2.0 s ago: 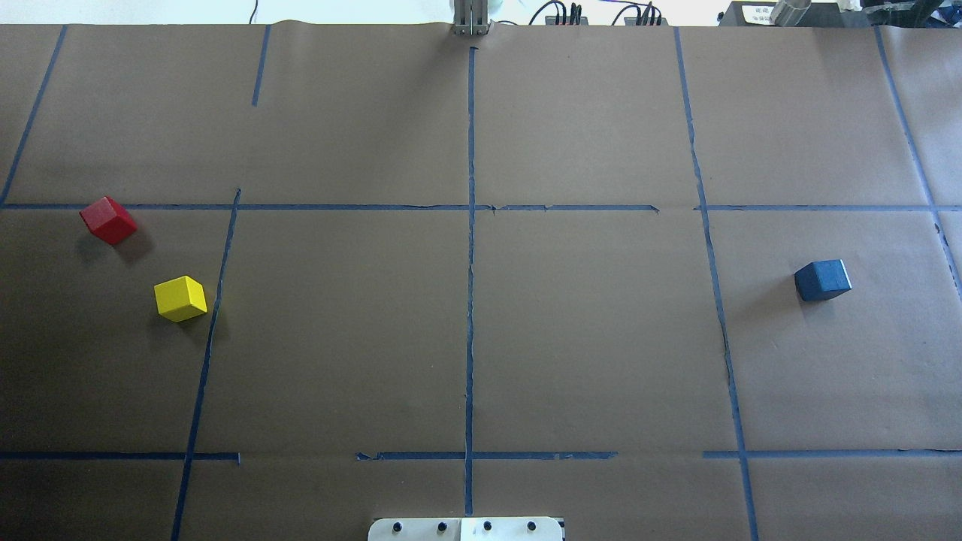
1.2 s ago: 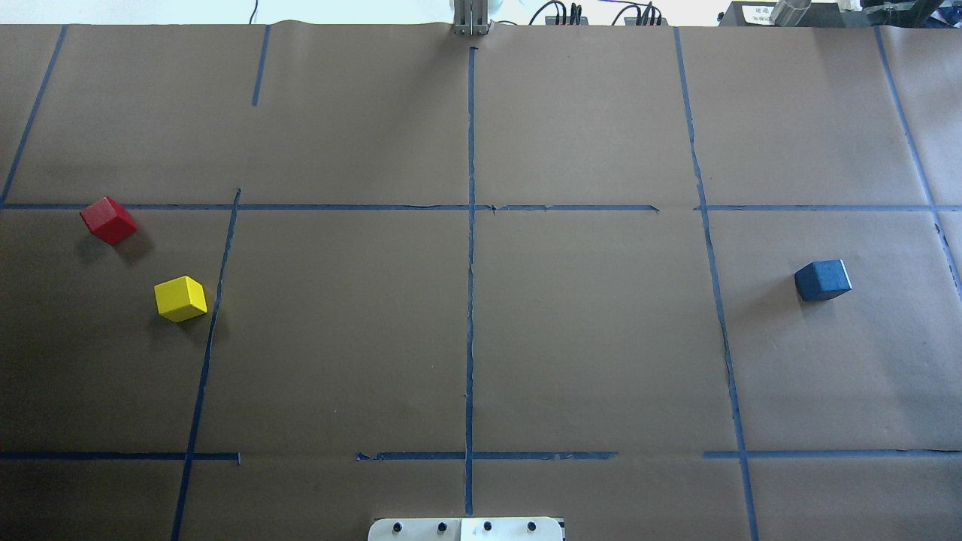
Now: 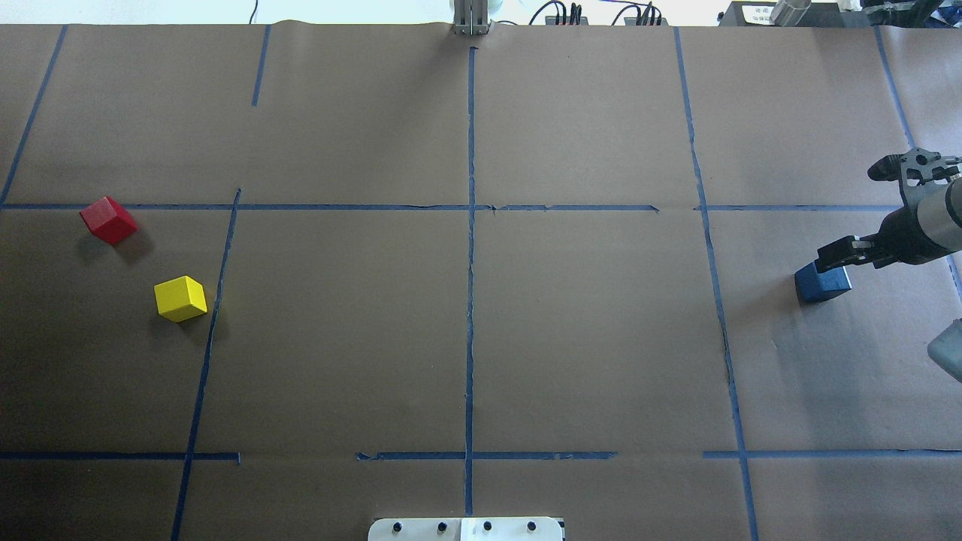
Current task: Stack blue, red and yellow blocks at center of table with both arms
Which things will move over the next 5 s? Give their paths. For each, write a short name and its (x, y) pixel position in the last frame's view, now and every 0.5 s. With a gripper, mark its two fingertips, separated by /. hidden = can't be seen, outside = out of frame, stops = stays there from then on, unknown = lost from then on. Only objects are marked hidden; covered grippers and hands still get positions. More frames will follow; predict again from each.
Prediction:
blue block: (822, 280) (821, 280) (798, 274) (730, 253) (598, 253) (489, 271) (461, 280) stops
robot's right gripper: (814, 270)/(868, 265) (799, 291)/(852, 284) (792, 292)/(829, 285) (742, 265)/(772, 261) (580, 259)/(611, 259) (462, 279)/(494, 281) (442, 292)/(474, 294) (429, 286)/(483, 288) (464, 224)/(523, 225) (632, 174)/(690, 164) (866, 196)/(917, 171)

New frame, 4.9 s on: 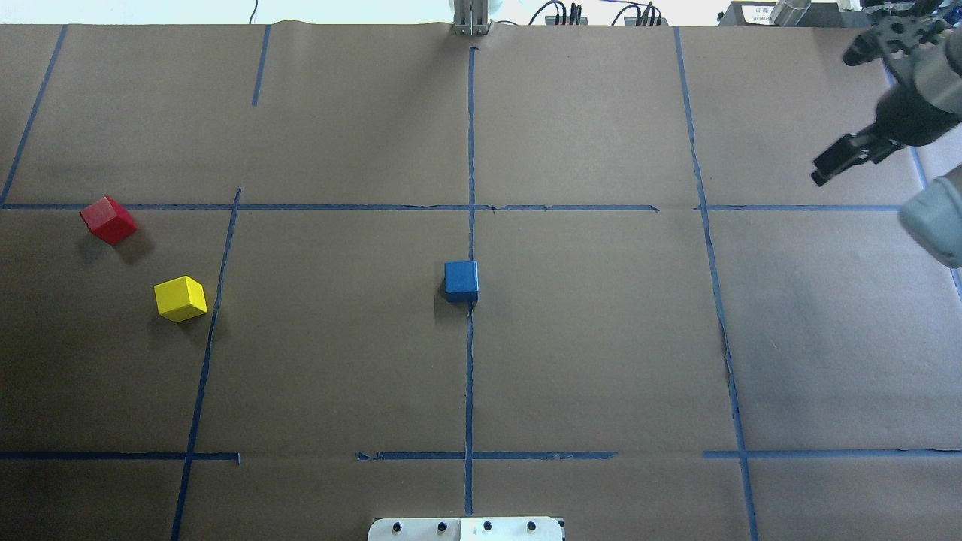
red block: (108, 219) (108, 219) (108, 219) (108, 219) (108, 219) (109, 220) (111, 221) (128, 218) (156, 213) (207, 217) (319, 246)
robot's left gripper: outside outside outside (50, 204)/(79, 236) (80, 205)/(106, 238) (83, 199)/(111, 231) (97, 212)/(124, 244) (111, 218)/(131, 242) (125, 198)/(145, 216) (210, 213)/(238, 219) (330, 241)/(363, 239)
robot's right gripper: (798, 183)/(851, 162) outside outside stops

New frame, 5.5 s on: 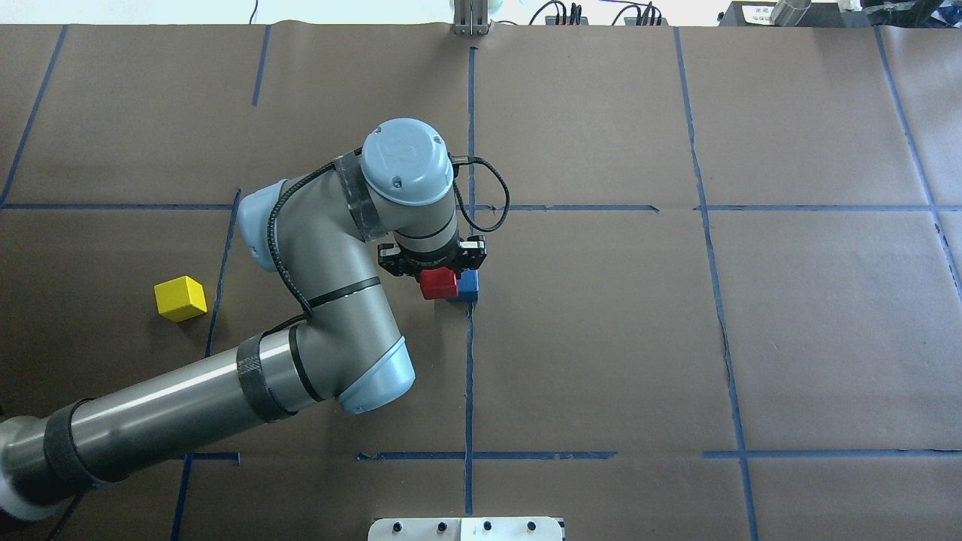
red block: (439, 278) (457, 279) (462, 280) (459, 280) (459, 274) stops
robot's left gripper: (421, 276)/(455, 274) (441, 278)/(475, 276) (446, 278)/(480, 277) (443, 278)/(477, 278) (444, 274)/(478, 274) (443, 264)/(477, 264) (443, 267)/(477, 267) (436, 264)/(488, 264) (407, 234)/(466, 235) (261, 229)/(319, 239) (165, 269)/(229, 262)

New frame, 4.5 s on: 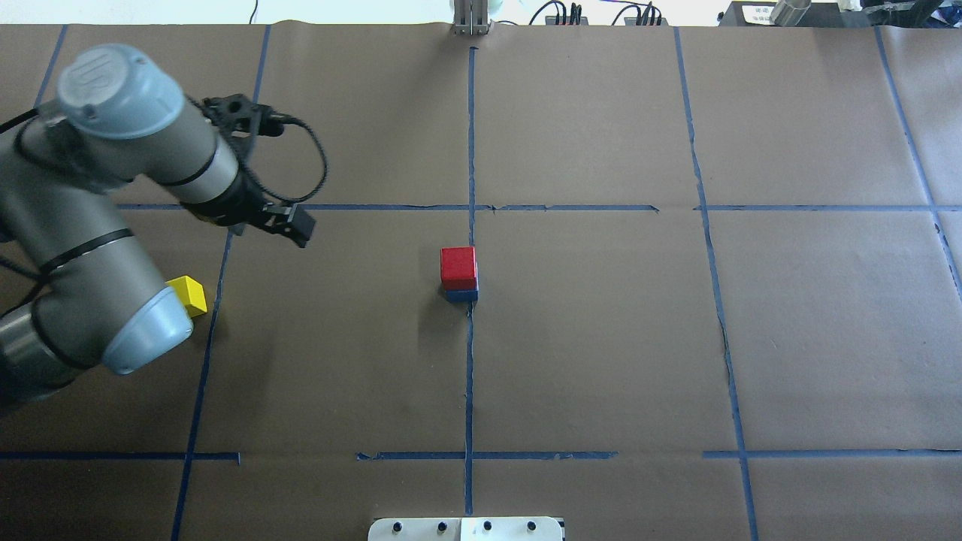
yellow block: (180, 298) (180, 298) (180, 298) (180, 298) (197, 293) (252, 278) (306, 264) (379, 250) (446, 243) (460, 249) (460, 251)
robot's left gripper: (251, 232)/(309, 242) (162, 270)/(226, 262) (137, 284)/(197, 269) (157, 307)/(215, 293) (163, 313)/(219, 301) (177, 311)/(214, 305) (265, 284)/(300, 281) (375, 263)/(411, 263) (432, 258)/(469, 260) (445, 264)/(481, 266) (443, 266)/(479, 268)

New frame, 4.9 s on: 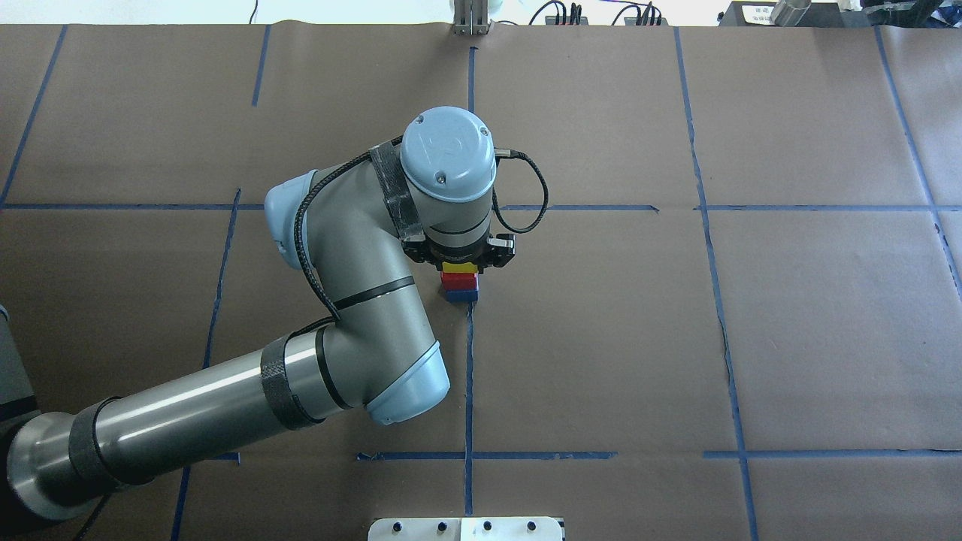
robot's left gripper: (444, 266)/(479, 268) (442, 267)/(478, 269) (441, 267)/(478, 269) (436, 265)/(485, 267) (400, 250)/(464, 253) (255, 214)/(320, 229) (39, 202)/(105, 223) outside outside outside outside

